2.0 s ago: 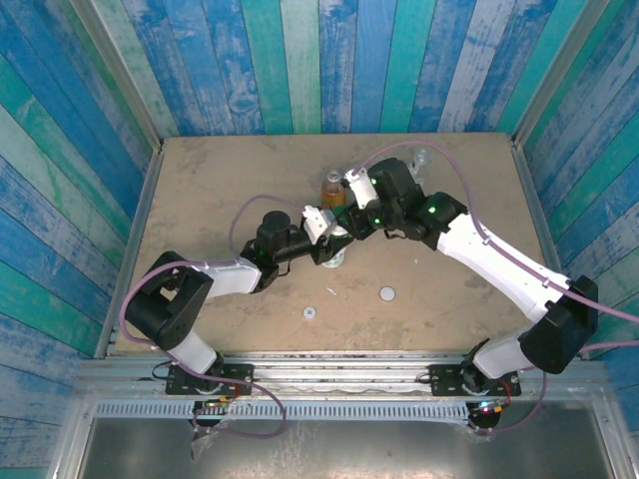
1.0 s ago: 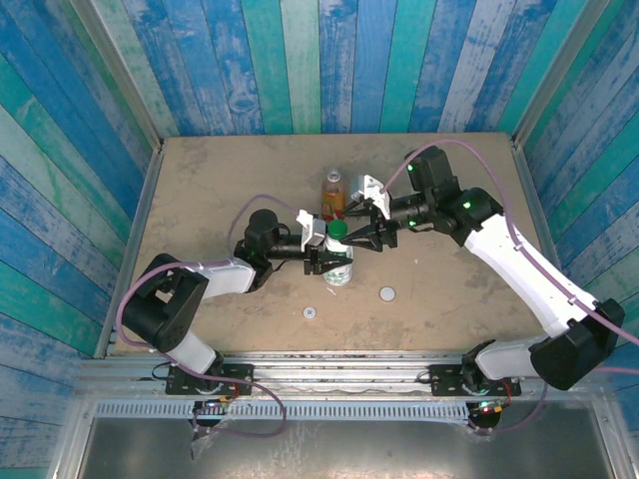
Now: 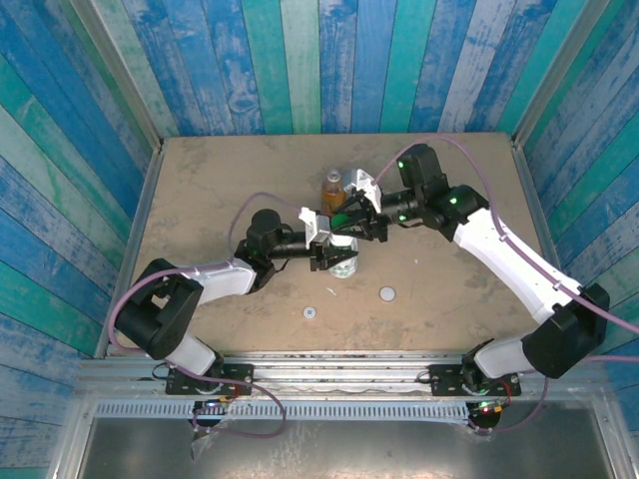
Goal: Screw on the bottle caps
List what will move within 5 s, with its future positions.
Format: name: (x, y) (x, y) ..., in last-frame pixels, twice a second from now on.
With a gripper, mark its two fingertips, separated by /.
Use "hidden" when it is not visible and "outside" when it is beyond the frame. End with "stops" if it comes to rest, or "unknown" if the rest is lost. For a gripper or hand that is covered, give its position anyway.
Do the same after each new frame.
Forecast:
white labelled bottle: (342, 251) (338, 241) (356, 220) (366, 188) (360, 176) (354, 177) stops
green cap: (339, 222) (339, 212) (361, 191) (371, 160) (364, 147) (356, 148) stops
clear plastic bottle: hidden (416, 175) (416, 175) (416, 175) (416, 175) (416, 175) (416, 175) (416, 175) (413, 182) (401, 198) (386, 216)
robot's left gripper: (354, 232)/(356, 252) (343, 216)/(352, 233) (340, 210)/(356, 239) (316, 225)/(337, 249) (313, 228)/(335, 252) (309, 227)/(333, 250) (319, 214)/(343, 238) (326, 216)/(348, 240) (328, 217)/(349, 242) (347, 212)/(367, 239) (374, 204)/(391, 234)
robot's right gripper: (333, 230)/(334, 216) (332, 211)/(343, 201) (350, 199)/(361, 189) (369, 161)/(381, 155) (357, 149)/(368, 144) (349, 144)/(372, 133) (388, 139)/(419, 129) (410, 152)/(438, 148) (410, 160)/(422, 158) (399, 184)/(412, 181) (388, 209)/(402, 205)

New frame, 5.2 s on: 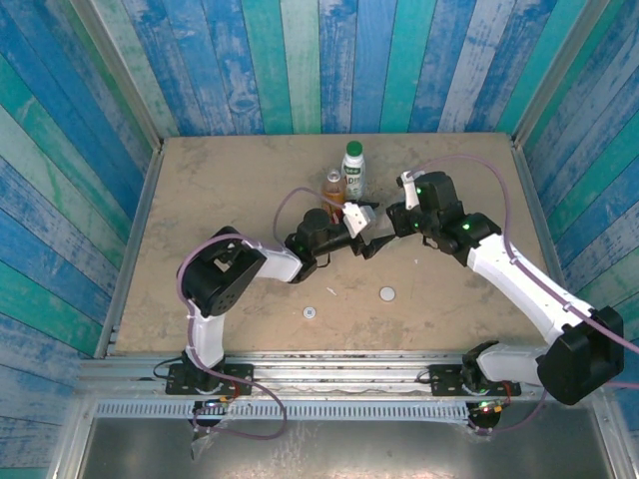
clear plastic bottle: (379, 224) (376, 228) (373, 232) (359, 251) (345, 270) (341, 273) stops
robot's left gripper: (379, 206)/(394, 235) (388, 213)/(399, 235) (382, 228)/(390, 245) (355, 258)/(363, 273) (344, 263)/(352, 279) (335, 264)/(343, 280) (336, 264)/(344, 281) (336, 265)/(344, 282) stops
robot's right gripper: (388, 211)/(402, 207) (389, 212)/(402, 208) (380, 213)/(404, 204) (383, 235)/(409, 220) (385, 267)/(411, 256) (376, 293)/(396, 284) (379, 296)/(393, 290) stops

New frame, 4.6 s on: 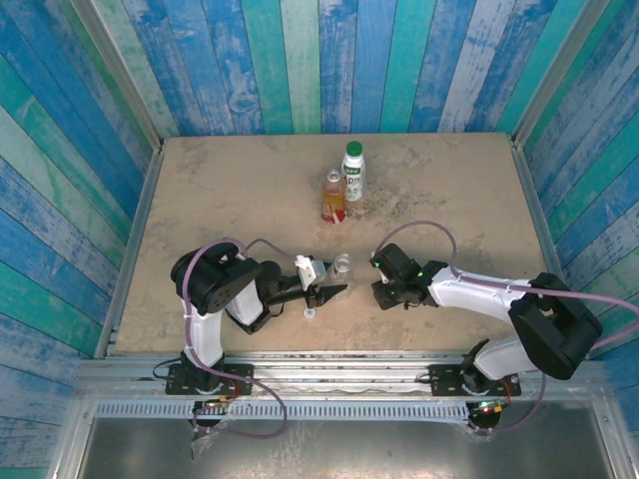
robot's right gripper: (376, 295)/(390, 289) (377, 295)/(390, 289) (377, 294)/(389, 289) (376, 294)/(389, 289) (377, 294)/(388, 289) (370, 274)/(381, 269) (353, 256)/(363, 249) (343, 259)/(354, 252) (344, 267)/(354, 259) stops

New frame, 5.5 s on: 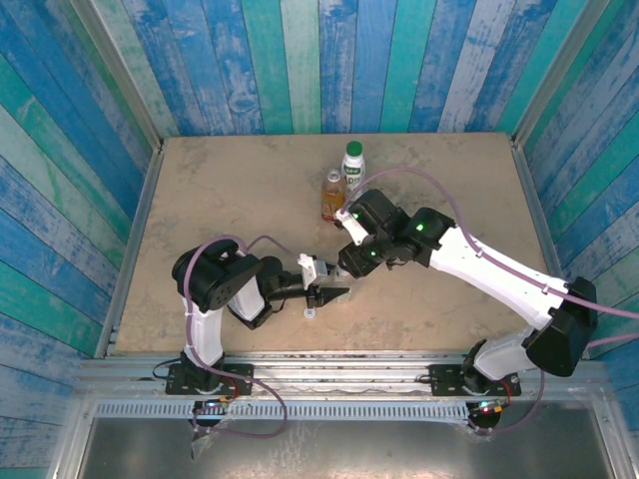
clear plastic bottle: (342, 281) (342, 281) (344, 283) (345, 280) (345, 280) (347, 282) (353, 286) (352, 285) (351, 284) (349, 277) (352, 266)
plain white cap: (344, 264) (344, 264) (345, 264) (346, 260) (347, 260) (350, 263) (363, 274) (365, 278) (363, 277) (363, 268) (367, 257)
robot's left gripper: (343, 271)/(348, 289) (343, 271)/(348, 289) (344, 272)/(348, 289) (345, 270)/(349, 287) (345, 270)/(350, 287) (346, 270)/(350, 287) (357, 279)/(358, 298) (357, 280)/(358, 300) (357, 280)/(357, 300) (355, 270)/(358, 290) (360, 255)/(365, 274)
robot's right gripper: (340, 265)/(357, 251) (338, 260)/(348, 253) (345, 261)/(351, 257) (350, 268)/(361, 262) (345, 258)/(354, 254) (352, 274)/(365, 264) (373, 289)/(376, 255) (366, 293)/(364, 266) (363, 290)/(361, 272) (361, 280)/(363, 264) (366, 260)/(381, 251)

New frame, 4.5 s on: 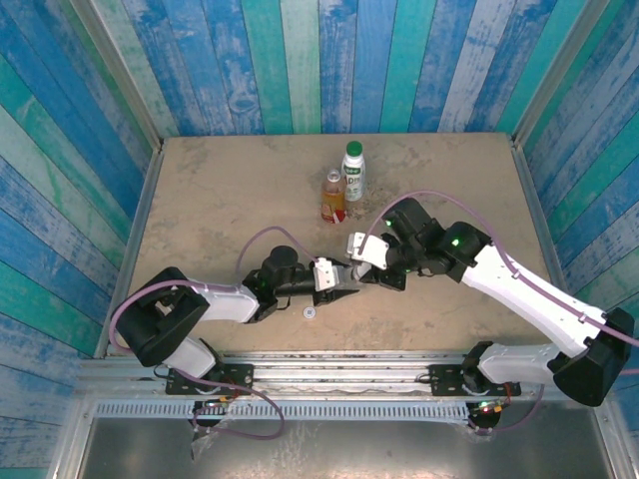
clear plastic bottle: (349, 277) (352, 266) (356, 276) (357, 280) (355, 281) (355, 281) (357, 280) (360, 278) (363, 275) (362, 278) (361, 281)
robot's left gripper: (355, 270)/(358, 289) (360, 255)/(365, 274) (365, 269)/(366, 289) (364, 273)/(364, 294) (363, 273)/(363, 293) (363, 273)/(363, 294) (362, 273)/(362, 294) (362, 263)/(364, 282) (371, 267)/(371, 288) (374, 273)/(371, 295) (373, 274)/(370, 296)
robot's right gripper: (361, 279)/(363, 264) (365, 261)/(381, 251) (380, 287)/(385, 255) (371, 283)/(370, 263) (369, 285)/(368, 265) (371, 287)/(369, 267) (370, 285)/(370, 269) (369, 273)/(379, 263) (376, 289)/(386, 258) (356, 283)/(359, 259) (352, 281)/(354, 259)

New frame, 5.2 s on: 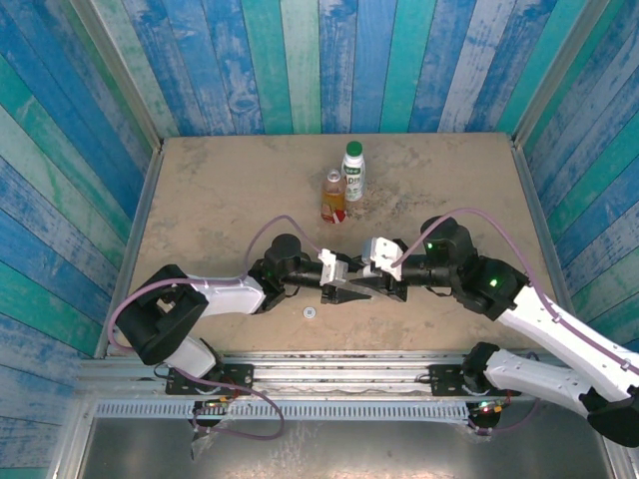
clear plastic bottle: (360, 282) (361, 276) (361, 259) (363, 253) (363, 253) (389, 235) (391, 198) (392, 177) stops
plain white cap: (370, 272) (370, 272) hidden (375, 237) (374, 237) (392, 215) (394, 178) (395, 157) stops
robot's left gripper: (373, 275)/(370, 297) (372, 265)/(372, 287) (375, 243)/(380, 263) (371, 240)/(377, 260) (370, 241)/(377, 261) (348, 235)/(366, 264) (331, 235)/(355, 261) (323, 233)/(347, 254) (313, 210)/(340, 227) (322, 175)/(351, 187) (325, 185)/(348, 193)
robot's right gripper: (351, 279)/(353, 262) (348, 267)/(352, 251) (353, 234)/(364, 221) (360, 242)/(384, 216) (363, 241)/(375, 230) (381, 219)/(395, 211) (390, 171)/(404, 167) (386, 158)/(399, 154) (379, 156)/(409, 145) (387, 167)/(420, 151) (397, 178)/(430, 163)

